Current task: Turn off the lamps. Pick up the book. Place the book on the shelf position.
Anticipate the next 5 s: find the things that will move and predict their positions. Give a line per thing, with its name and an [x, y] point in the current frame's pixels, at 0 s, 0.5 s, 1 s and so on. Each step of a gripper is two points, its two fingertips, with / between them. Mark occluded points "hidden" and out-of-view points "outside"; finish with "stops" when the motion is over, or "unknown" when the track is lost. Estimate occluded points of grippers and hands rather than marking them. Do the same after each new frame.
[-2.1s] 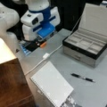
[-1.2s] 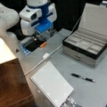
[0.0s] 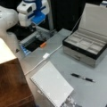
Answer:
gripper: [33, 30]/[42, 23] [32, 30]/[41, 24] [32, 33]/[41, 26] [33, 37]/[42, 31] [36, 40]/[45, 34] [37, 42]/[46, 36] [38, 42]/[46, 36] [41, 39]/[43, 38] [43, 40]/[43, 40] [44, 46]/[44, 46] [46, 51]/[46, 51]

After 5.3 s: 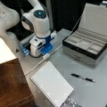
gripper: [46, 52]/[46, 52] [46, 54]/[46, 54] [48, 55]/[48, 55] [48, 55]/[48, 55] [49, 55]/[49, 55] [49, 53]/[49, 53] [46, 52]/[46, 52] [44, 48]/[44, 47] [43, 43]/[43, 43] [41, 40]/[41, 40] [40, 39]/[42, 37]

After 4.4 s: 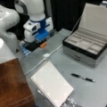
gripper: [41, 41]/[41, 41] [40, 39]/[42, 38] [38, 39]/[45, 35] [37, 38]/[46, 31] [39, 35]/[49, 29] [44, 33]/[54, 26] [45, 33]/[55, 26] [42, 39]/[52, 33] [46, 50]/[54, 45] [52, 60]/[59, 57] [56, 63]/[62, 61]

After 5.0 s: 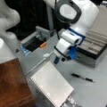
white spiral notebook: [52, 84] [52, 84] [52, 84] [52, 84] [52, 84] [52, 84] [52, 84] [52, 84] [53, 84] [53, 84] [50, 81]
gripper: [56, 63]/[62, 61] [54, 65]/[58, 64] [52, 65]/[55, 64] [51, 65]/[52, 66] [50, 64]/[51, 67] [50, 67]/[50, 69] [51, 67]/[50, 70] [50, 68]/[50, 70] [50, 69]/[50, 70] [50, 69]/[50, 69] [48, 65]/[48, 66]

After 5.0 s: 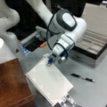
white spiral notebook: [50, 81] [51, 73] [52, 64] [49, 56] [44, 49] [40, 41] [26, 43] [13, 48] [4, 53] [1, 57] [0, 61]
gripper: [48, 65]/[48, 66] [47, 61]/[47, 61] [52, 48]/[51, 48] [54, 38]/[53, 38] [51, 27]/[51, 27] [46, 22]/[45, 23] [35, 23]/[35, 24] [20, 30]/[20, 30] [10, 35]/[10, 35] [2, 39]/[2, 39] outside/[0, 44]

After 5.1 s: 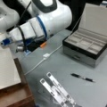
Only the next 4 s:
white spiral notebook: [0, 62] [0, 65] [0, 67] [0, 67] stops
gripper: [0, 45]/[0, 45] outside/[0, 48] [1, 50]/[1, 50] [0, 49]/[2, 50] [3, 47]/[5, 48] [20, 38]/[26, 40] [35, 31]/[43, 30] [47, 33]/[57, 28] [52, 35]/[63, 27]

